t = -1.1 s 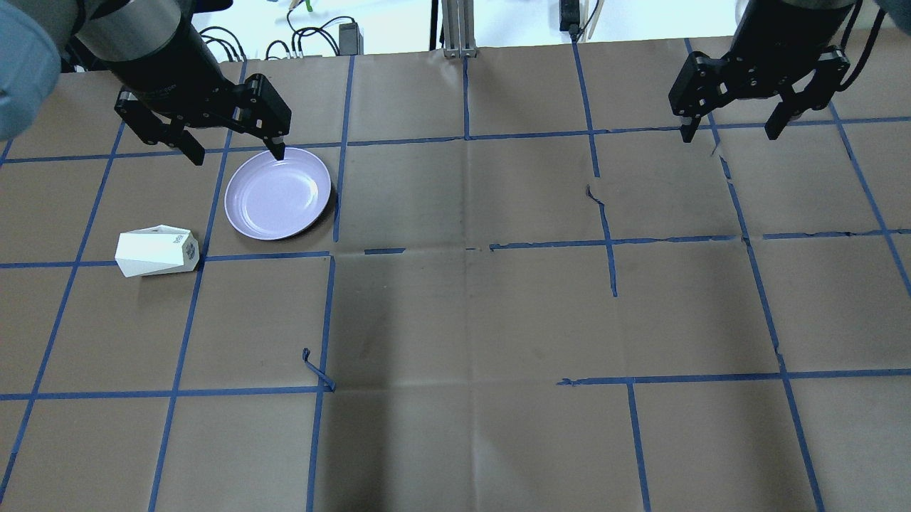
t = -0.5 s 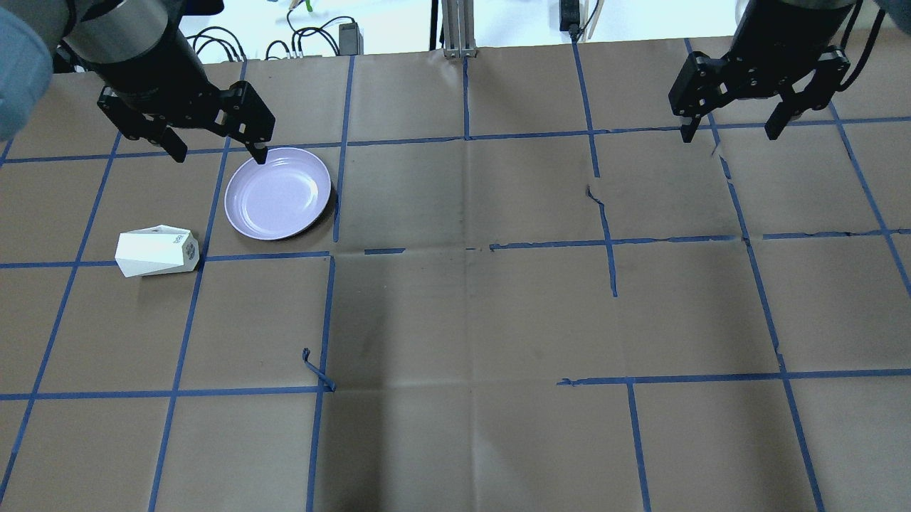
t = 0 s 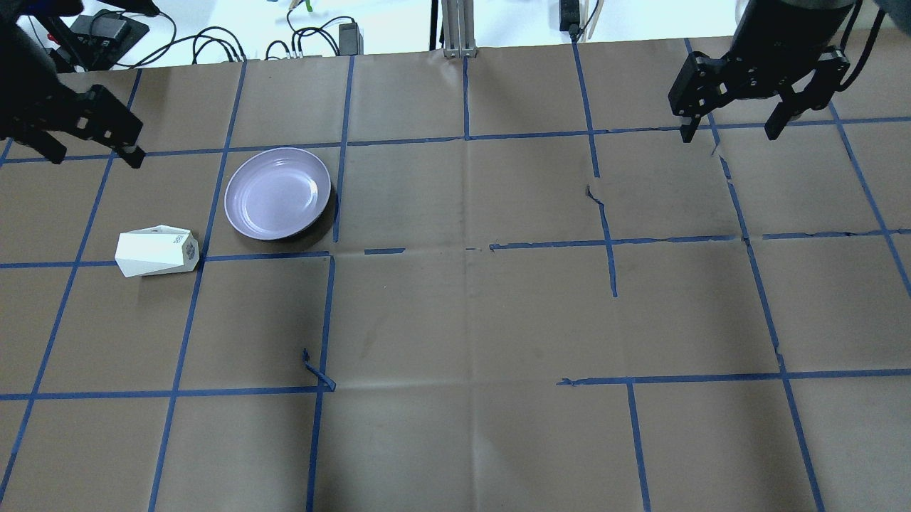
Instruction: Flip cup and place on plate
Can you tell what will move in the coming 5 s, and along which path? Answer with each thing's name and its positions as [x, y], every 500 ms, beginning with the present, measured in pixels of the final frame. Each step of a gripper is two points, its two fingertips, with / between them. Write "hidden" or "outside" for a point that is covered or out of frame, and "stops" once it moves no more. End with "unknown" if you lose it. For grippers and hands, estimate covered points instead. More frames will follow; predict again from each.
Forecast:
white faceted cup: [158, 252] [158, 252] [158, 252] [158, 252] [158, 252] [158, 252] [158, 252] [145, 241] [146, 214] [184, 188] [235, 173]
robot's left gripper: [53, 157]/[128, 161] outside outside [32, 245]/[49, 236] [88, 252]/[94, 243] [111, 244]/[111, 235] [131, 244]/[130, 240] [125, 236]/[125, 235] [120, 201]/[120, 201] [183, 169]/[185, 168] [250, 154]/[252, 154]

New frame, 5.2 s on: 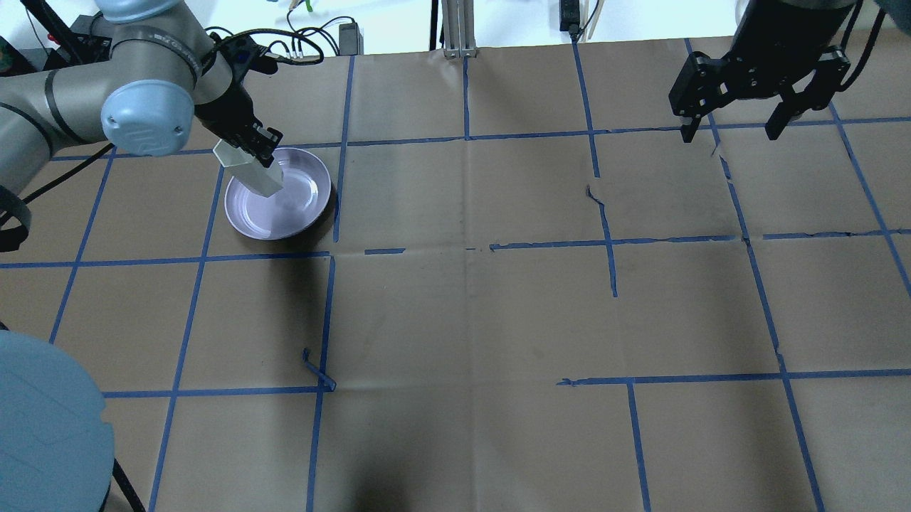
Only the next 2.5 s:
white faceted cup: [251, 168] [263, 184] stops
robot's left gripper: [261, 158]/[263, 159] [275, 181]/[277, 182] [271, 183]/[283, 188] [240, 156]/[285, 168] [224, 132]/[289, 137] [207, 143]/[281, 145]

